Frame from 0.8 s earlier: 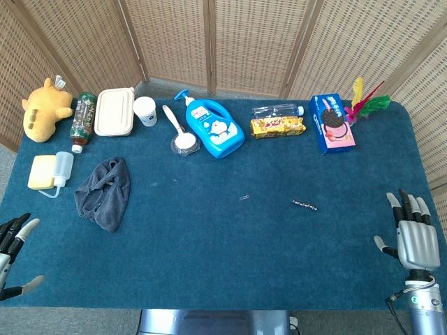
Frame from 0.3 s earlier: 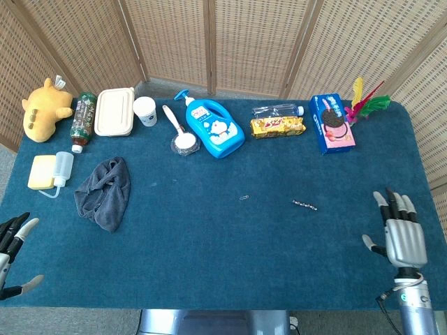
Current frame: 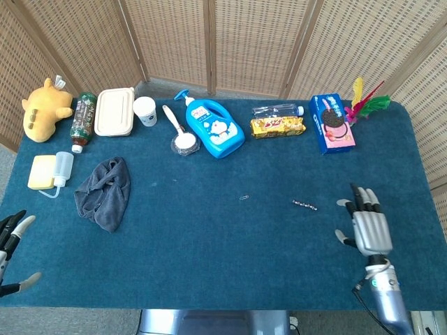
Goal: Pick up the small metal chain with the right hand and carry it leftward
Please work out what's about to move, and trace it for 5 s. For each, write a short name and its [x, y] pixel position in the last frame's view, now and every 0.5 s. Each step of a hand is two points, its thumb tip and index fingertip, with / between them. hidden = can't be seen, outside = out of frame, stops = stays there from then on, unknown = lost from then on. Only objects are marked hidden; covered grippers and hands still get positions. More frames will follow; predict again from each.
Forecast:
right robot hand: [336, 231]/[337, 203] [320, 221]/[321, 203] [318, 218]/[320, 202] [316, 218]/[318, 203] [316, 217]/[318, 204] [314, 216]/[316, 205] [312, 216]/[313, 206] stops

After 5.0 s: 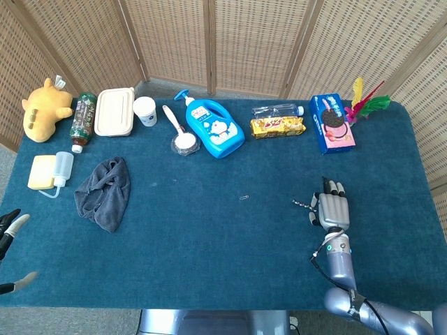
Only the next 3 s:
small metal chain: [305, 206] [304, 207] [302, 207] [300, 206] [296, 204] [283, 201] [261, 202]
right robot hand: [311, 213]/[312, 207] [309, 213]/[311, 208] [308, 212]/[309, 208] [304, 211]/[305, 207] [296, 208]/[297, 204] [282, 205]/[283, 201] [261, 206]/[261, 201]

